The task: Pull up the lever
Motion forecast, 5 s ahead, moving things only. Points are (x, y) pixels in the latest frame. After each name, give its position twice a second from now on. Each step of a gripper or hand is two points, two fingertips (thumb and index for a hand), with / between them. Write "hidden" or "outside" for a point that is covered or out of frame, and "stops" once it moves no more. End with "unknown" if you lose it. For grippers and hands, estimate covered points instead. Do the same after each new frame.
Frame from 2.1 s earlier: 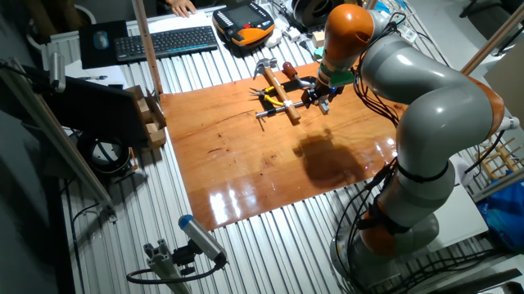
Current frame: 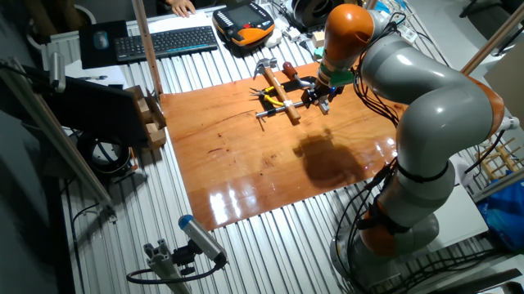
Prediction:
human hand: (195, 13)/(187, 16) (195, 13)/(187, 16) (195, 13)/(187, 16) (195, 13)/(187, 16) (195, 13)/(187, 16) (195, 13)/(187, 16) (195, 13)/(187, 16) (193, 12)/(186, 17) (184, 11)/(178, 18) (180, 16)/(175, 24) (180, 16)/(175, 24)
gripper: (307, 107)/(327, 102) (307, 107)/(327, 102) (307, 107)/(327, 102) (309, 108)/(323, 103) (313, 107)/(319, 105) (316, 106)/(316, 106) (316, 105)/(316, 105) (315, 104)/(315, 104) (315, 100)/(315, 100) (314, 100)/(314, 100) (313, 96)/(313, 96)

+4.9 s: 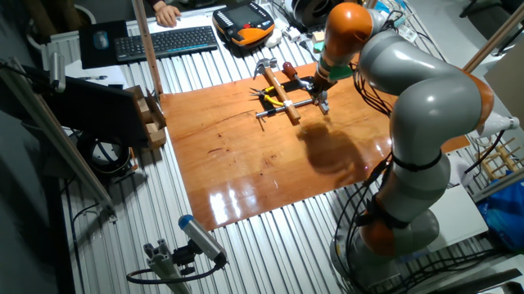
gripper: (313, 97)/(313, 97) (311, 91)/(311, 91) (308, 91)/(308, 91) (307, 93)/(307, 93) (307, 93)/(307, 93) (307, 93)/(307, 93) (307, 93)/(307, 93) (308, 93)/(308, 93) (307, 87)/(307, 87) (306, 80)/(306, 80) (304, 78)/(304, 78)

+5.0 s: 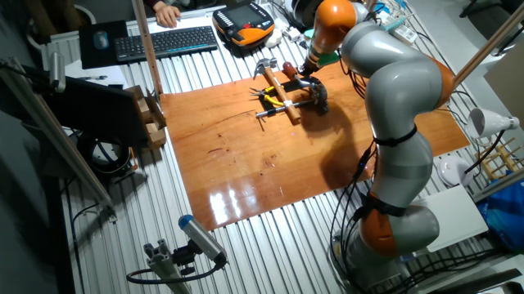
gripper: (303, 78)/(303, 78) (301, 77)/(301, 77) (299, 78)/(299, 78) (298, 78)/(298, 78) (298, 77)/(298, 77) (297, 75)/(297, 75) (297, 75)/(297, 75) (297, 75)/(297, 75) (297, 74)/(297, 74) (296, 72)/(296, 72) (296, 69)/(296, 69)

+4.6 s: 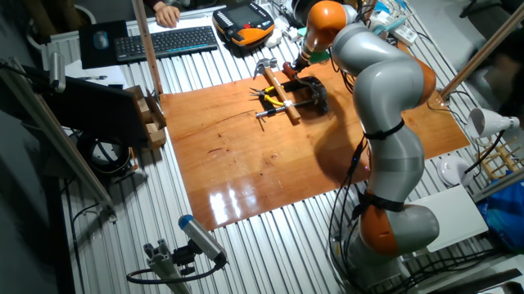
gripper: (296, 72)/(296, 72) (296, 69)/(296, 69) (293, 69)/(295, 68) (289, 70)/(297, 66) stops

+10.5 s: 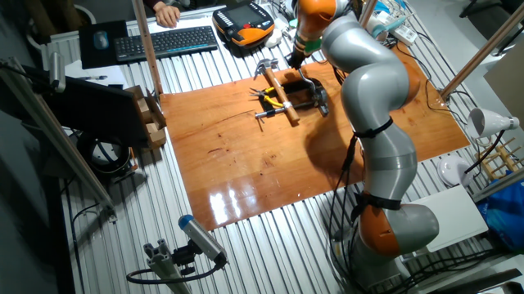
gripper: (290, 67)/(297, 64) (292, 66)/(298, 64) (294, 65)/(301, 62) (296, 61)/(302, 58) (298, 63)/(305, 59) (301, 65)/(307, 61) stops

